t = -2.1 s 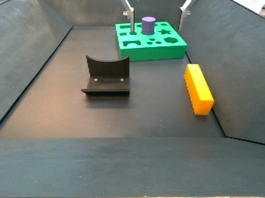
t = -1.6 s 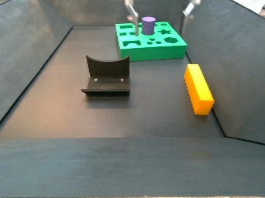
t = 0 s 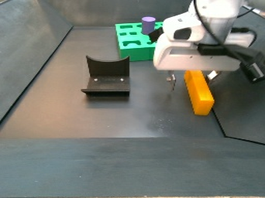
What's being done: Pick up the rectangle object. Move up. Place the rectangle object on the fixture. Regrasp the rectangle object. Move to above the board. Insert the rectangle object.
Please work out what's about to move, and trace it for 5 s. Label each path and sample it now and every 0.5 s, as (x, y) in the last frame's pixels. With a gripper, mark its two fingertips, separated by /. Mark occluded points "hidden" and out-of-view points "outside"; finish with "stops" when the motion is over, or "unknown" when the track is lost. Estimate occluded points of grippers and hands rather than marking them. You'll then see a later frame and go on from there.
yellow rectangular block: (199, 89) (191, 89) (190, 86) (194, 83) (198, 72) (205, 55) (213, 35) (204, 18) (187, 7) (165, 3) (145, 7)
gripper: (172, 89)/(201, 89) (179, 92)/(192, 92) (179, 90)/(192, 90) (181, 88)/(194, 88) (184, 77)/(198, 77) (188, 61)/(203, 61) (195, 41)/(211, 41) (187, 19)/(204, 20) (169, 5)/(187, 6) outside (134, 7)/(151, 9)

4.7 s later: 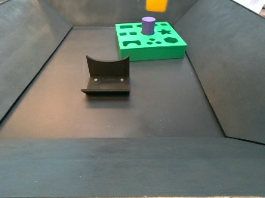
yellow rectangular block: (157, 2) (138, 11) (120, 20) (113, 33) (109, 48) (106, 60) stops
gripper: outside (126, 13)/(143, 14) (111, 17)/(127, 18) (98, 18)/(114, 19) (100, 45)/(115, 45) (100, 60)/(113, 60) (100, 60)/(113, 60) (89, 50)/(120, 49) (84, 25)/(118, 24) outside outside

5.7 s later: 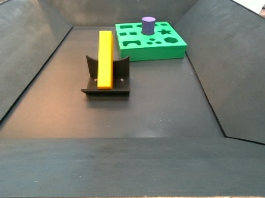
yellow rectangular block: (106, 60) (106, 60) (106, 60) (106, 60) (106, 60) (106, 60) (107, 59) (108, 56) (108, 37) (108, 19) (109, 5)
gripper: outside outside outside outside outside (91, 21)/(124, 18) (93, 43)/(123, 40) (101, 47)/(115, 46) (101, 26)/(116, 25) outside outside

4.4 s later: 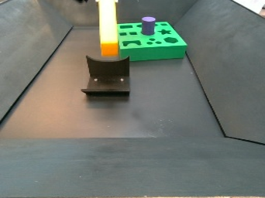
yellow rectangular block: (108, 22) (109, 8) hidden hidden hidden hidden hidden hidden hidden (138, 1) (135, 2)
gripper: (100, 4)/(117, 5) outside outside outside outside outside outside outside outside outside outside

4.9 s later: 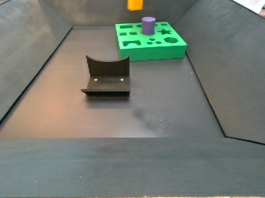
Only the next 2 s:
yellow rectangular block: (135, 2) (133, 3) (127, 5) (123, 7) (127, 11)

